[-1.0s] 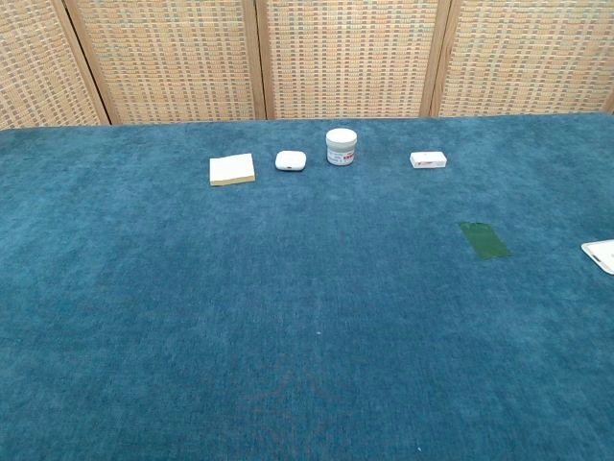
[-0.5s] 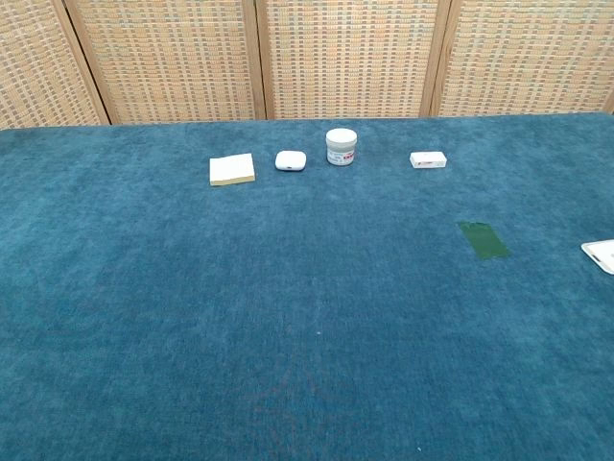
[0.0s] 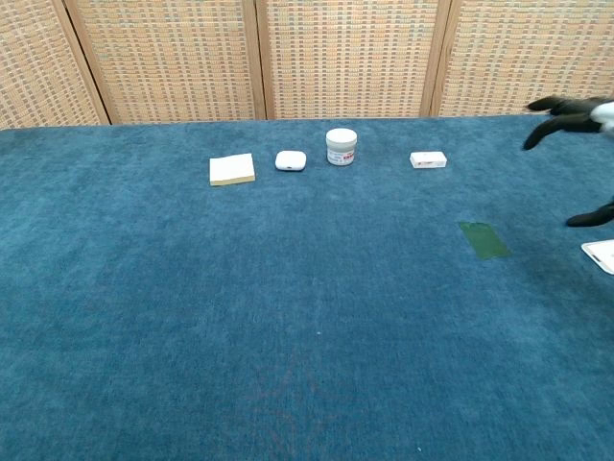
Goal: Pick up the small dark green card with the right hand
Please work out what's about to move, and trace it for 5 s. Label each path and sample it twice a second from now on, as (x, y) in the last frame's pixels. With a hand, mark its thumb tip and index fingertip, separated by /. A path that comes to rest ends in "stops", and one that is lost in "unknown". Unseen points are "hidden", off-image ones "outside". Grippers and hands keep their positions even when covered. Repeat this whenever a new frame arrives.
right robot hand: (568, 223)/(525, 148) (502, 243)/(467, 186) (487, 261)/(453, 206) (485, 262)/(454, 210) (491, 242)/(464, 188) (496, 233)/(468, 177) (490, 254)/(462, 200) (488, 255)/(464, 204) (488, 246)/(466, 207) (484, 244)/(470, 220) (482, 246)/(479, 233)

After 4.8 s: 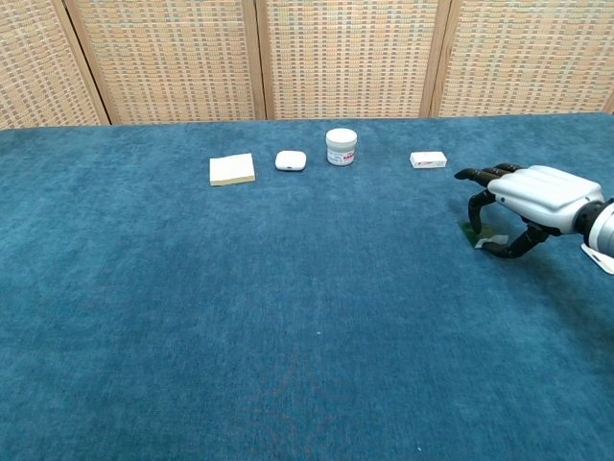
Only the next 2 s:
small dark green card: (483, 235) (483, 235) (480, 220) (490, 150) (512, 76)
right robot hand: (483, 246)/(478, 231) (482, 245)/(482, 234) (477, 223)/(480, 214) (485, 141)/(489, 132) (508, 67)/(515, 60)

